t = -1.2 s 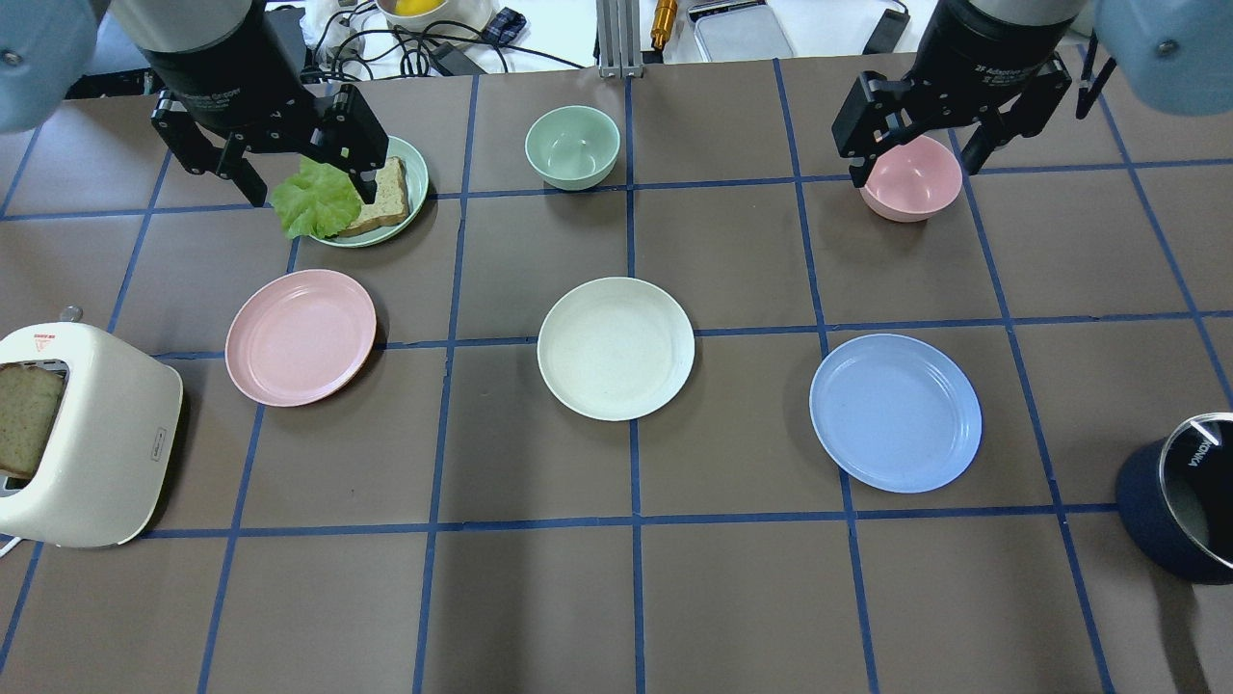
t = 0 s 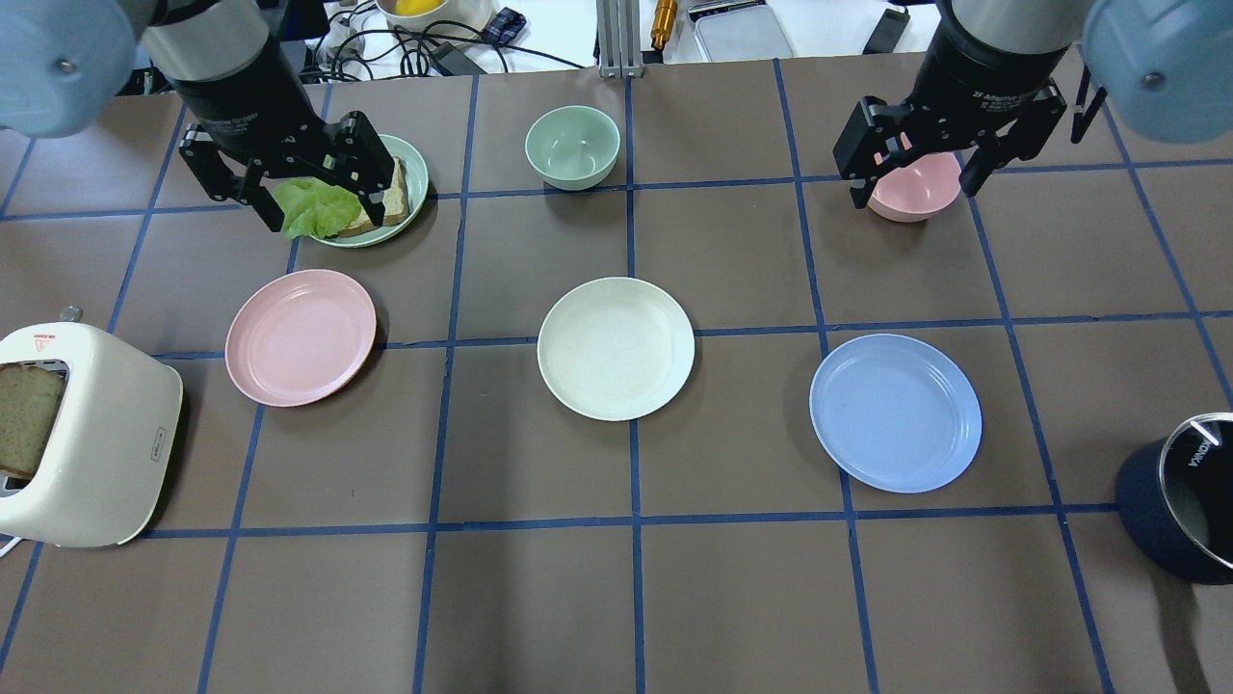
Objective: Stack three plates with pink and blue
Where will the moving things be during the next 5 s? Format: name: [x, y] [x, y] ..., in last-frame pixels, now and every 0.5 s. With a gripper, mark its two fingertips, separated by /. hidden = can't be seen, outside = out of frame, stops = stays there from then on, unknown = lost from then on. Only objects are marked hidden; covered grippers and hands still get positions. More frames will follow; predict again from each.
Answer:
pink plate: [300, 337] [300, 337] [300, 337] [304, 339] [330, 329] [412, 306] [551, 309] [605, 326] [615, 337] stops
blue plate: [894, 413] [894, 413] [894, 413] [894, 413] [894, 413] [889, 406] [893, 381] [899, 364] [881, 344] [843, 324] [707, 323]
robot's left gripper: [286, 226]/[378, 220] [332, 274]/[404, 272] [336, 326]/[399, 328] [371, 341]/[383, 342] [392, 326]/[395, 326] [477, 285]/[480, 285] [623, 281]/[626, 281] [684, 304]/[688, 304] [663, 309]/[695, 306] [543, 242]/[618, 236] [441, 212]/[527, 204]
robot's right gripper: [861, 198]/[960, 190] [914, 229]/[1008, 227] [952, 325]/[1034, 328] [948, 389]/[1020, 393] [944, 401]/[1002, 404] [962, 402]/[968, 402] [969, 373]/[973, 373] [980, 351]/[983, 351] [984, 335]/[988, 335] [931, 316]/[934, 316] [787, 319]/[791, 319]

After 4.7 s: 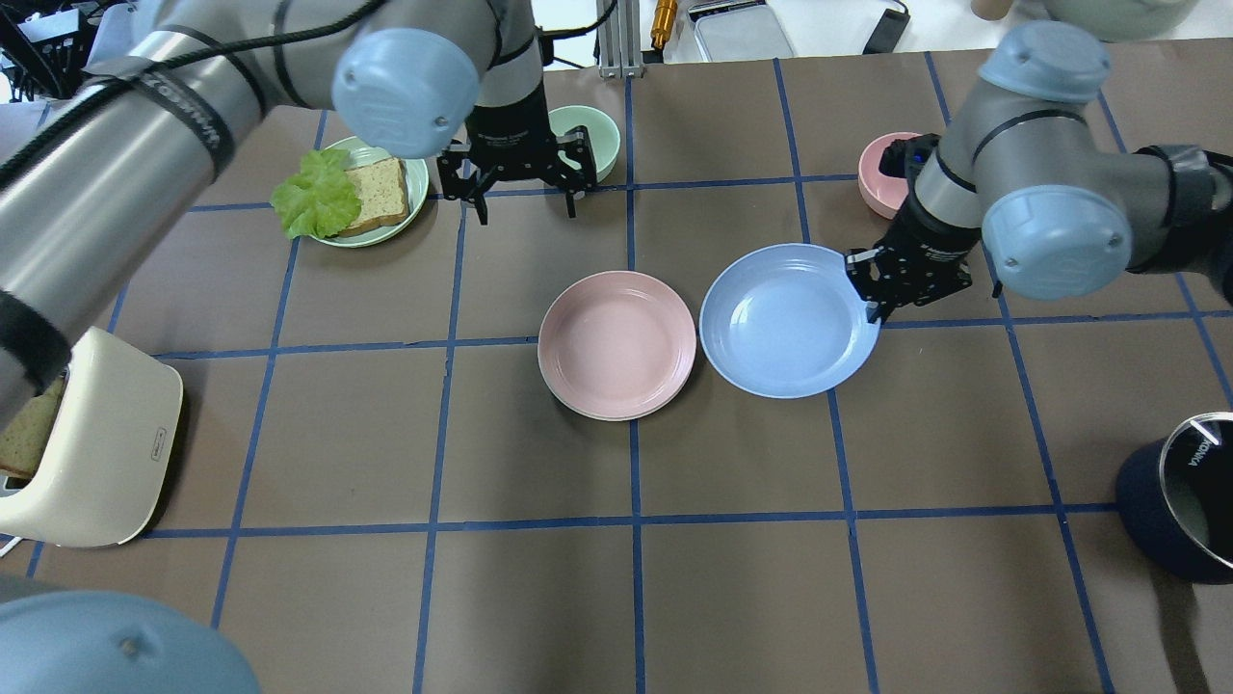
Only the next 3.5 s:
blue plate: [790, 320] [667, 326] [638, 342] [621, 344] stops
robot's left gripper: [490, 220]/[569, 213] [419, 217]/[511, 209] [370, 251]/[468, 240] [340, 238]/[437, 227] stops
robot's right gripper: [875, 316]/[879, 316] [740, 327]/[744, 328] [710, 338]/[715, 339] [706, 297]/[751, 305] [786, 221]/[865, 222] [862, 186]/[955, 179] [886, 184]/[984, 173] [889, 182]/[988, 171]

